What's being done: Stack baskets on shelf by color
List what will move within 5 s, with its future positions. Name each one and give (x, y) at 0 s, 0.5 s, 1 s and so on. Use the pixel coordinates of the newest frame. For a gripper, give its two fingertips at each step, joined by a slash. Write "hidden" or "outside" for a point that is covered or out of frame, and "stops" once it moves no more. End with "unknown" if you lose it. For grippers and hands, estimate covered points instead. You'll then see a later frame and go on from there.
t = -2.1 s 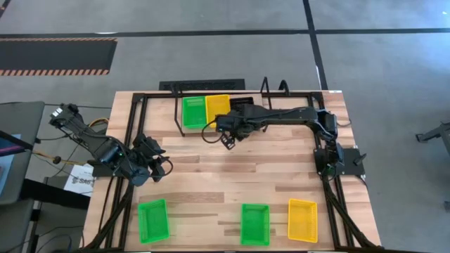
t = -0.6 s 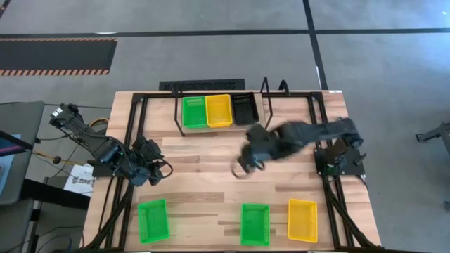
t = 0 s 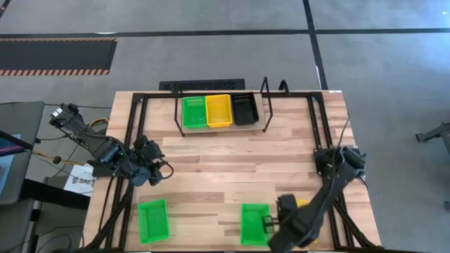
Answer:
yellow basket: (302, 221) (302, 221) (302, 221) (303, 220) (306, 220) (292, 184) (227, 110) (218, 102) (219, 110) (222, 112) (225, 115)
robot's right gripper: (286, 217)/(286, 217) (290, 222)/(295, 221) (287, 225)/(298, 225) (286, 223)/(295, 224) (291, 225)/(294, 225) (279, 191)/(279, 191) (223, 122)/(223, 122) (211, 111)/(211, 111) (211, 116)/(212, 116) (215, 115)/(215, 115) (221, 121)/(222, 121)

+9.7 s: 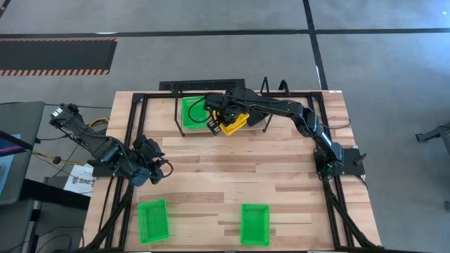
robot's right gripper: (224, 121)/(224, 121) (223, 121)/(224, 121) (226, 129)/(226, 129) (221, 128)/(224, 126) (221, 131)/(225, 127) (242, 148)/(242, 148) (233, 137)/(233, 137) (217, 127)/(217, 127) (241, 118)/(241, 118) (241, 88)/(241, 88) (244, 108)/(244, 108)

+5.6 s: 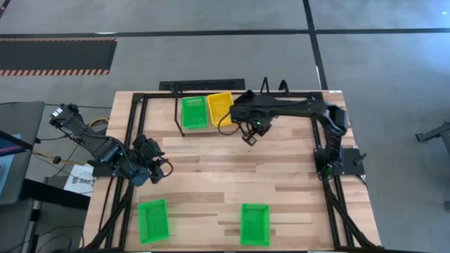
robot's right gripper: (263, 130)/(263, 130) (257, 132)/(257, 132) (252, 125)/(252, 125) (241, 122)/(241, 122) (246, 118)/(246, 118) (249, 108)/(249, 108) (251, 111)/(251, 111) (247, 136)/(247, 136) (253, 195)/(254, 195) (259, 220)/(265, 219) (264, 225)/(276, 226)

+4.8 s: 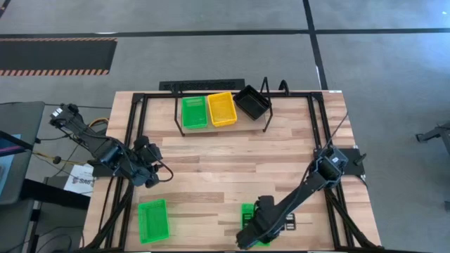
green basket: (255, 224) (255, 224) (250, 223) (226, 187) (212, 167) (209, 165) stops
robot's left gripper: (162, 159)/(164, 165) (162, 159)/(164, 165) (163, 158)/(164, 164) (163, 158)/(164, 164) (162, 159)/(164, 165) (162, 159)/(164, 165) (163, 157)/(165, 162) (167, 155)/(171, 159) (183, 170)/(188, 171) (192, 176)/(197, 177) (193, 170)/(199, 170)
robot's right gripper: (265, 221)/(277, 221) (267, 221)/(278, 222) (257, 222)/(264, 223) (238, 187)/(239, 187) (222, 159)/(223, 159) (218, 161)/(222, 159) (207, 155)/(216, 151) (241, 146)/(249, 141) (266, 139)/(272, 130) (269, 137)/(273, 127) (269, 137)/(273, 126)

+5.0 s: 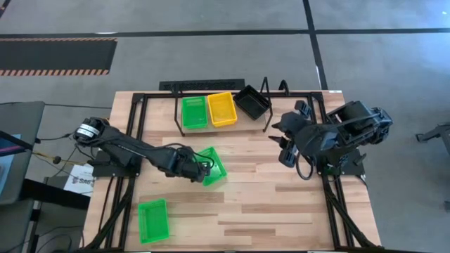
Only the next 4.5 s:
green basket: (208, 167) (205, 167) (201, 168) (199, 165) (205, 149) (205, 129) (205, 109) (202, 107) (199, 109) (196, 108)
robot's left gripper: (193, 170)/(199, 170) (200, 176)/(206, 176) (185, 174)/(190, 174) (187, 170)/(191, 171) (192, 147)/(192, 147) (190, 106)/(190, 106) (190, 107)/(190, 107) (192, 113)/(192, 113) (188, 114)/(188, 114) (185, 108)/(185, 108)

